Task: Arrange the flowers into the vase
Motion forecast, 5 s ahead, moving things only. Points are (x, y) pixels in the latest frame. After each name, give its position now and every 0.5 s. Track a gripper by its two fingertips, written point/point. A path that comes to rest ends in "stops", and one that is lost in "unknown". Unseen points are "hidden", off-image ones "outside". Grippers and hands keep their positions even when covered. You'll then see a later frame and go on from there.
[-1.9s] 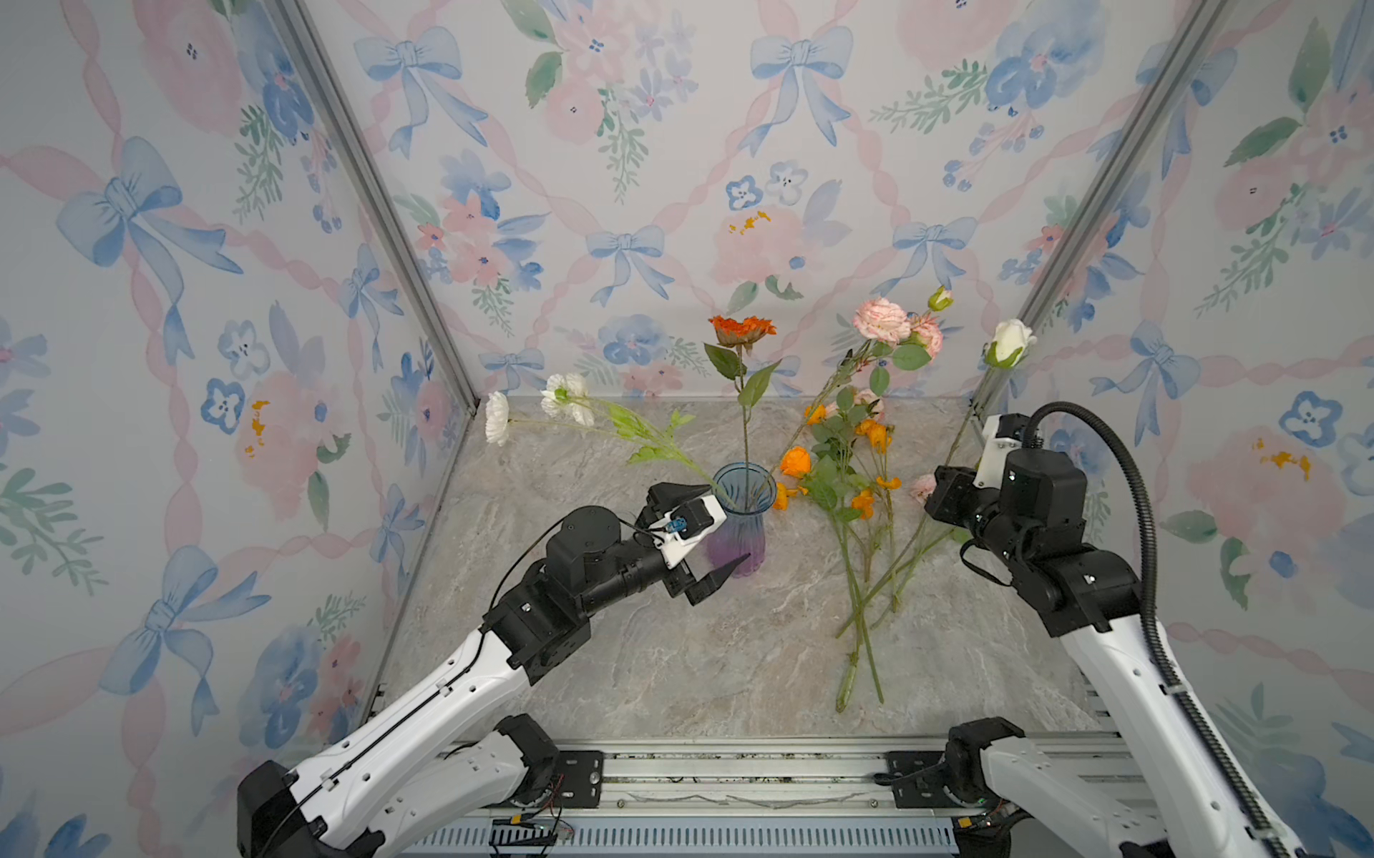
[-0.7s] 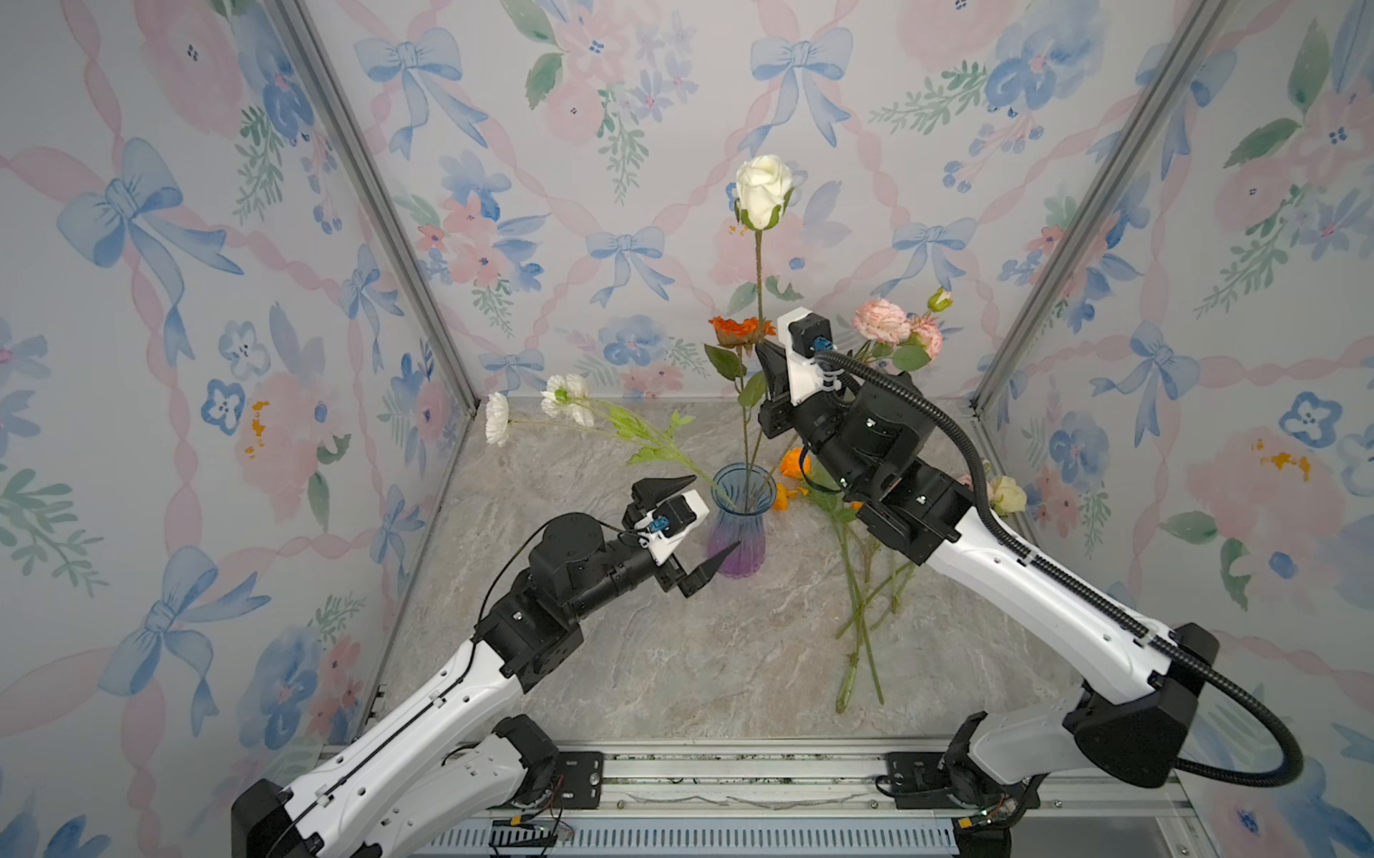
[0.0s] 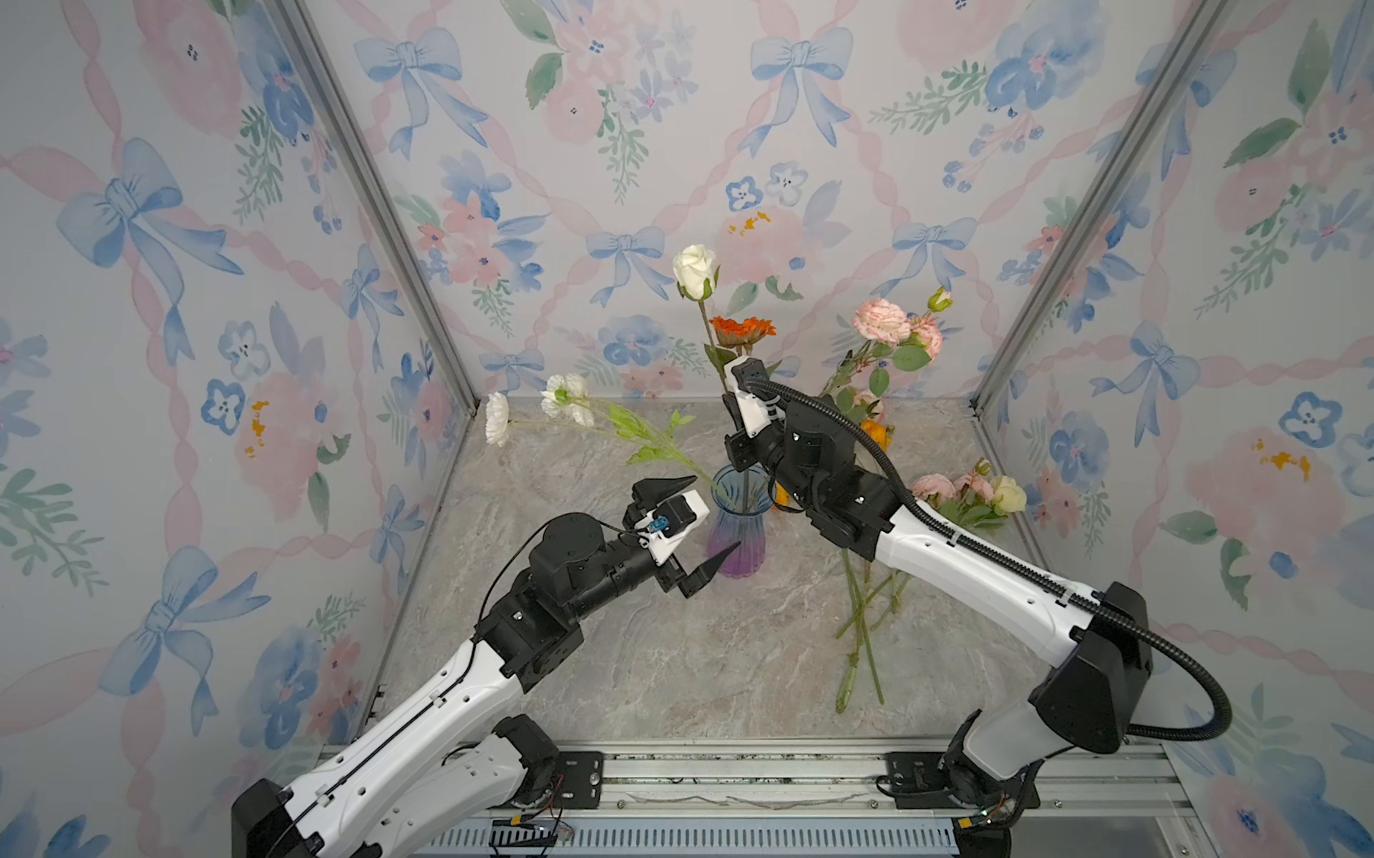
white rose: (715, 360) (704, 388) (698, 408) stops
orange poppy spray: (837, 562) (837, 562) (837, 562) (837, 562) (837, 562) (837, 562) (837, 562) (838, 561) (839, 556) (841, 550) (872, 515)
orange rose: (831, 547) (831, 547) (831, 547) (831, 547) (831, 547) (831, 547) (831, 547) (831, 547) (833, 545) (835, 543) (839, 489)
robot's left gripper: (695, 480)/(736, 542) (696, 481)/(736, 543) (696, 481)/(737, 543) (698, 482)/(738, 545) (729, 503)/(762, 569) (772, 553)/(793, 622) stops
robot's right gripper: (724, 397)/(726, 397) (713, 424)/(715, 423) (710, 437)/(716, 434) (715, 456)/(735, 445) (811, 477)/(865, 474) (855, 591)/(889, 601) (856, 597)/(878, 606) (858, 598)/(872, 603) (862, 596)/(866, 597) (869, 582)/(873, 583) (910, 543)/(915, 544)

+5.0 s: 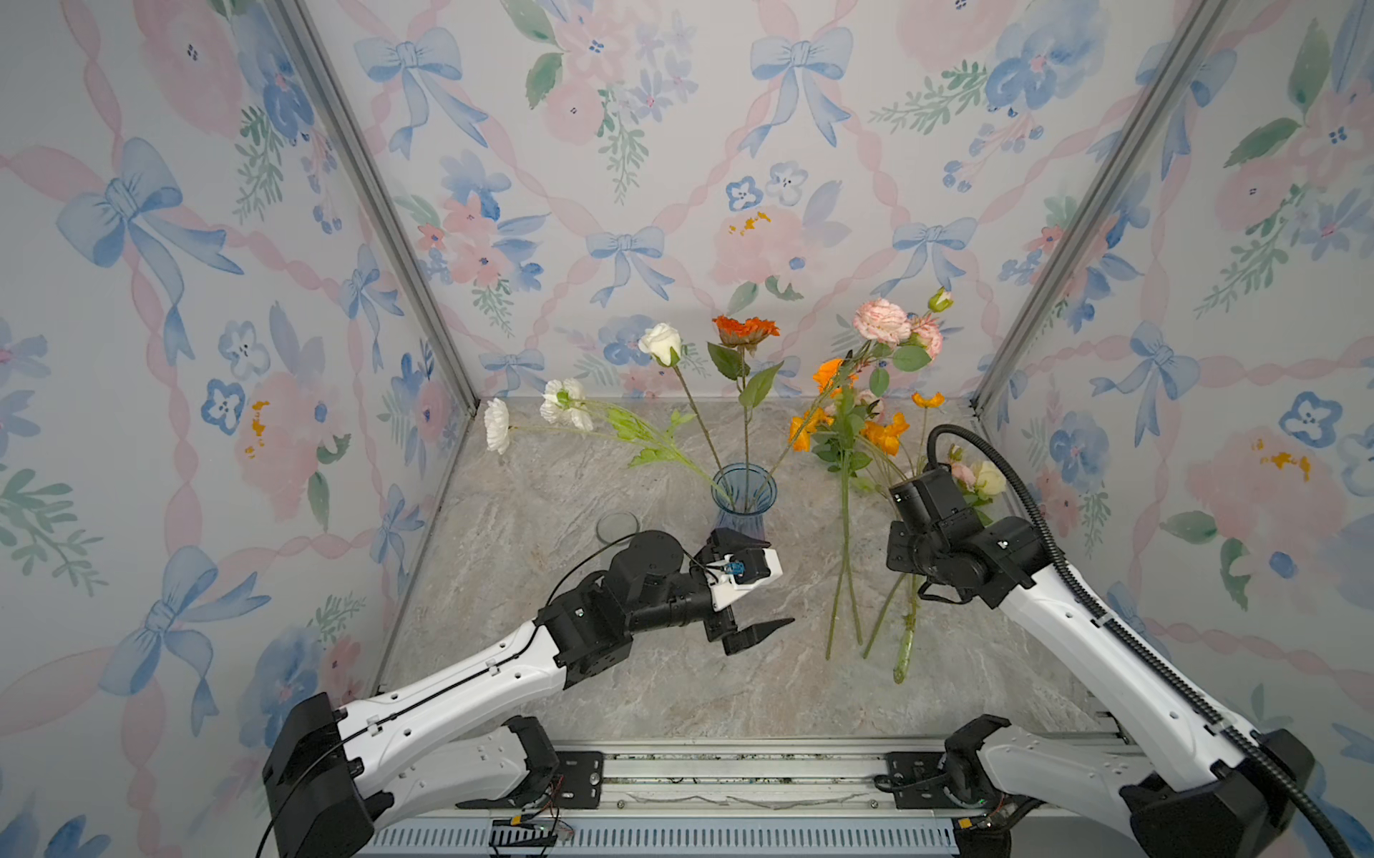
orange poppy spray: (872, 515) (867, 521) (904, 515) (931, 521) (958, 528) (970, 529) (958, 483) (858, 384) (719, 326) (702, 352) (696, 391)
orange rose: (839, 489) (831, 515) (850, 504) (849, 498) (849, 493) (844, 510) (838, 541) stops
robot's left gripper: (768, 547)/(790, 618) (785, 554)/(810, 614) (815, 562)/(857, 598) (859, 565)/(866, 569) (857, 550)/(859, 551) (841, 563)/(847, 566) (814, 548)/(864, 580) (763, 528)/(801, 589) (661, 530)/(702, 593) stops
robot's right gripper: (910, 543)/(915, 544) (923, 545)/(927, 545) (949, 545)/(954, 546) (963, 554)/(967, 554) (973, 575)/(978, 575) (1004, 563)/(1009, 564) (987, 550)/(992, 551) (907, 445)/(910, 445) (765, 378)/(769, 377) (739, 424)/(743, 423) (752, 435)/(756, 434)

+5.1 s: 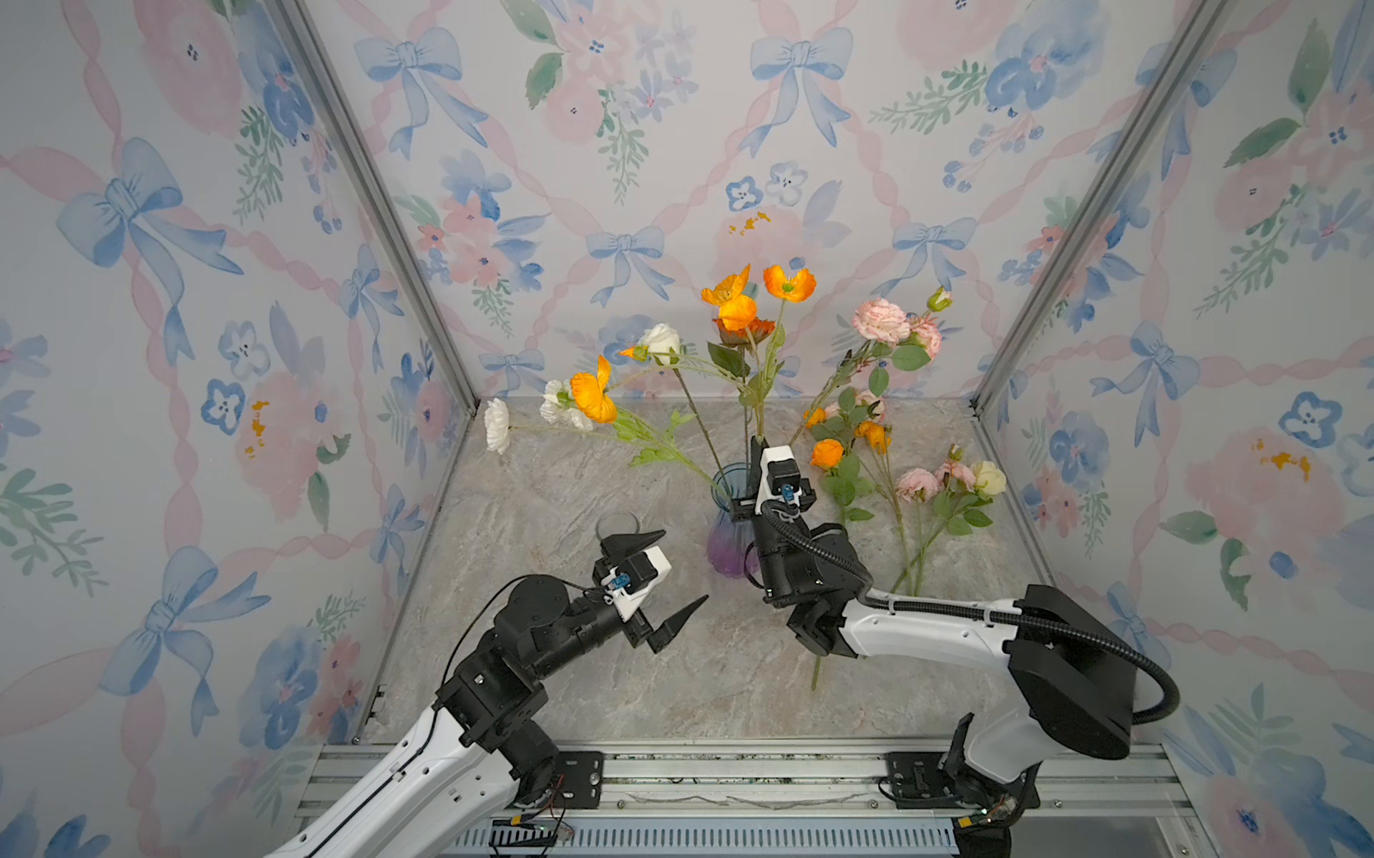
white rose: (687, 408) (683, 414) (681, 418) (681, 418) (681, 418) (681, 418) (681, 418) (691, 410) (701, 400) (708, 387) (696, 334)
orange poppy spray: (700, 395) (699, 403) (698, 410) (698, 412) (698, 412) (698, 412) (698, 412) (702, 420) (708, 419) (716, 406) (710, 350)
blue-purple glass vase: (741, 521) (741, 521) (741, 521) (741, 521) (741, 521) (741, 521) (743, 521) (745, 521) (749, 517) (755, 508) (755, 453)
red-orange gerbera: (743, 403) (744, 402) (745, 401) (745, 401) (745, 401) (745, 401) (745, 401) (761, 404) (773, 400) (777, 387) (741, 328)
pink peony spray: (863, 384) (864, 387) (865, 388) (865, 388) (865, 388) (865, 388) (865, 388) (883, 398) (898, 400) (910, 392) (909, 324)
white flower spray with light green leaves: (605, 438) (605, 436) (605, 437) (605, 438) (605, 438) (605, 438) (605, 438) (611, 426) (616, 412) (622, 397) (617, 347)
robot's left gripper: (664, 534)/(704, 595) (666, 535)/(705, 596) (666, 535)/(706, 595) (675, 534)/(714, 590) (706, 518)/(755, 555) (705, 503)/(755, 531) (729, 489)/(776, 519) (737, 478)/(781, 506) (735, 492)/(768, 513) (743, 491)/(773, 513) (754, 420)/(785, 440)
robot's right gripper: (754, 439)/(758, 439) (750, 455)/(764, 453) (744, 465)/(777, 460) (787, 480)/(858, 469) (816, 535)/(873, 519) (807, 555)/(859, 536) stops

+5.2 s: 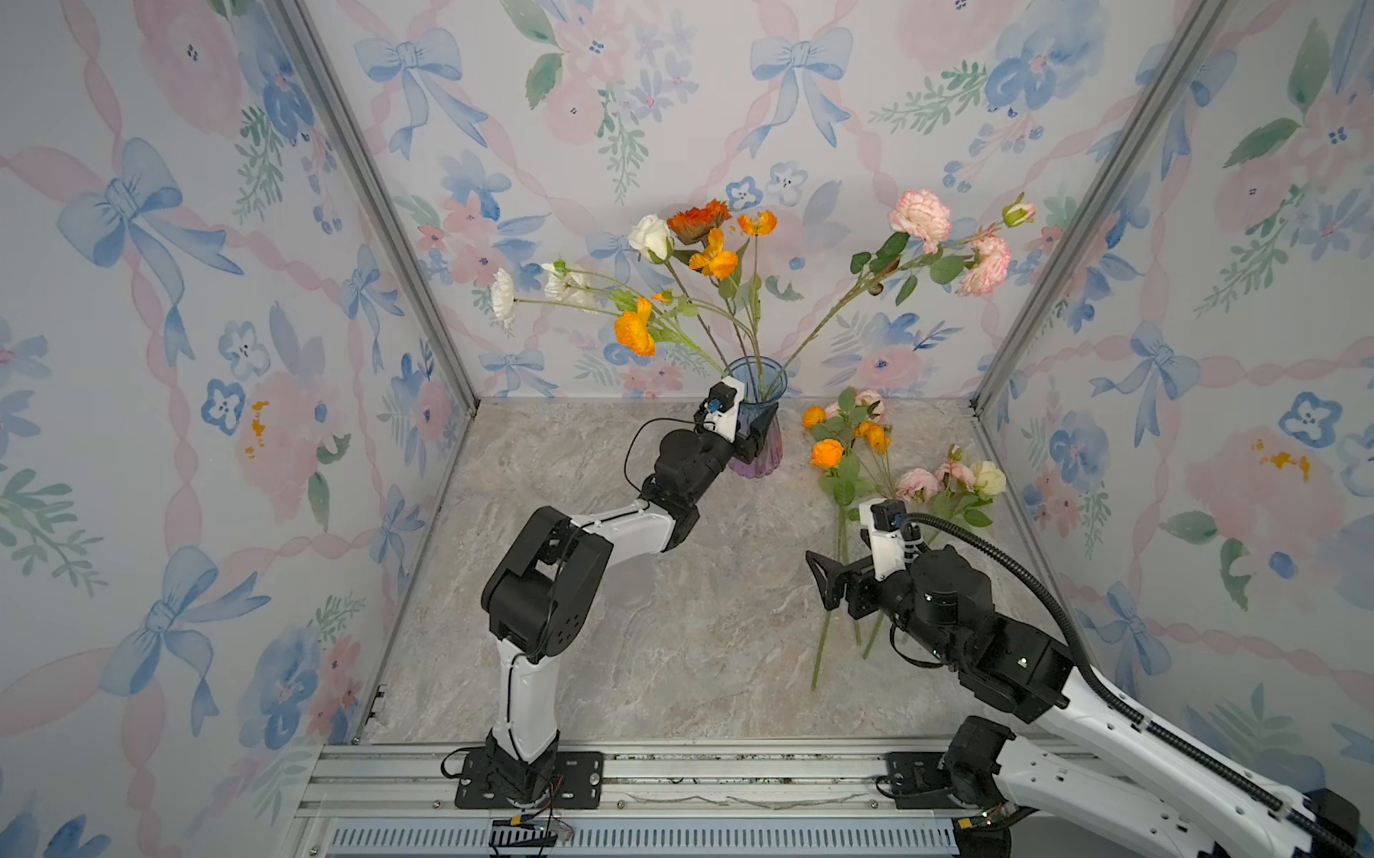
white rose: (687, 302) (704, 281) (668, 279) (675, 295) (684, 303) (688, 307) (684, 315) stops
orange poppy spray: (704, 315) (721, 305) (676, 287) (697, 303) (702, 309) (705, 312) stops
blue-purple glass vase: (754, 418) (756, 397) (719, 382) (731, 393) (736, 401) (738, 406) stops
red-orange gerbera: (715, 292) (726, 283) (700, 275) (696, 295) (703, 304) (708, 308) (704, 313) stops
pink peony spray: (906, 281) (882, 277) (816, 251) (827, 267) (835, 279) (836, 283) (830, 282) stops
white flower spray with light green leaves: (612, 317) (635, 292) (601, 292) (618, 298) (626, 304) (629, 313) (628, 326) stops
robot's left gripper: (745, 387)/(776, 404) (745, 364)/(775, 377) (709, 353)/(739, 361) (720, 365)/(749, 374) (725, 371)/(755, 381) (722, 375)/(761, 388) (715, 373)/(763, 386) (712, 379)/(762, 389) (715, 403)/(766, 413) (716, 433)/(771, 448) (654, 489)/(721, 512)
robot's right gripper: (808, 554)/(861, 533) (806, 541)/(858, 522) (809, 534)/(860, 517) (810, 532)/(860, 517) (815, 529)/(865, 514) (817, 529)/(867, 515) (821, 532)/(872, 517) (832, 537)/(882, 522) (841, 543)/(891, 529) (842, 550)/(895, 547) (804, 567)/(851, 547)

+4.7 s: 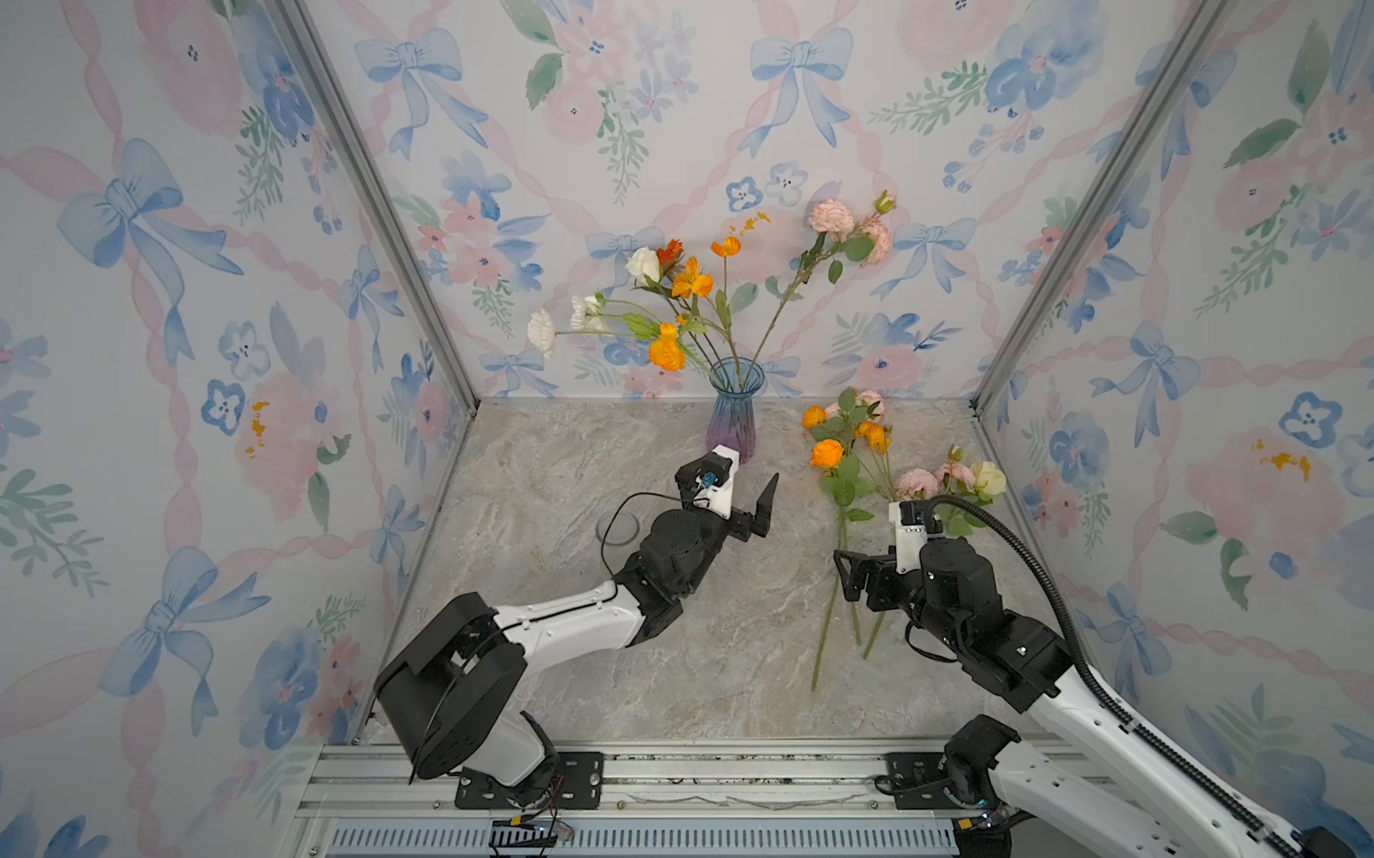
clear glass vase: (625, 556) (625, 556) (625, 556) hidden hidden (685, 530) (699, 522) (719, 512) stops
robot's left gripper: (719, 451)/(776, 476) (600, 494)/(671, 504) (585, 527)/(649, 531) (590, 525)/(650, 527) (606, 527)/(647, 528) (638, 513)/(677, 520) (691, 475)/(727, 490) (707, 471)/(741, 486) (701, 456)/(752, 478) (719, 422)/(769, 460) (777, 509)/(792, 576)
robot's right gripper: (836, 553)/(889, 549) (790, 568)/(836, 547) (762, 577)/(806, 550) (757, 578)/(802, 550) (755, 576)/(800, 548) (755, 576)/(800, 548) (766, 572)/(812, 545) (777, 567)/(823, 541) (777, 567)/(823, 542) (822, 555)/(871, 559) (840, 554)/(867, 560)

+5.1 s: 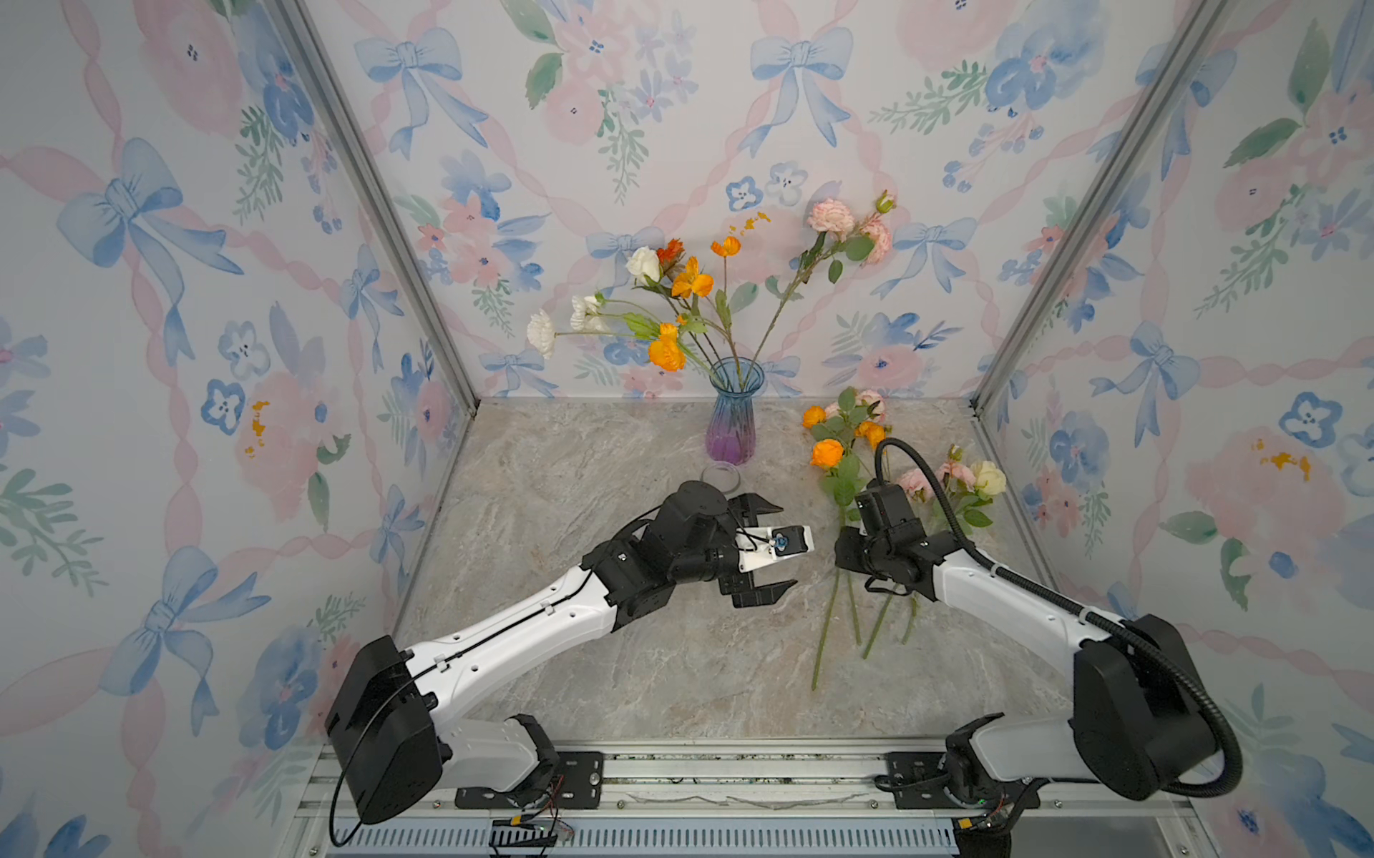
orange rose: (839, 543) (838, 543) (834, 544) (840, 531) (873, 433) (794, 308) (780, 284) (760, 317) (730, 378) (728, 408) (758, 402)
robot's left gripper: (780, 512)/(792, 580) (779, 507)/(791, 575) (778, 507)/(790, 575) (777, 506)/(790, 574) (712, 464)/(741, 533) (694, 475)/(724, 540) (681, 469)/(714, 530) stops
robot's right gripper: (836, 546)/(858, 551) (832, 547)/(846, 550) (831, 550)/(841, 552) (841, 540)/(843, 541) (868, 465)/(870, 466) (786, 350)/(789, 350) (773, 328)/(776, 328) (747, 365)/(749, 364) (726, 422)/(730, 421) (717, 434)/(736, 431) (709, 446)/(759, 437)

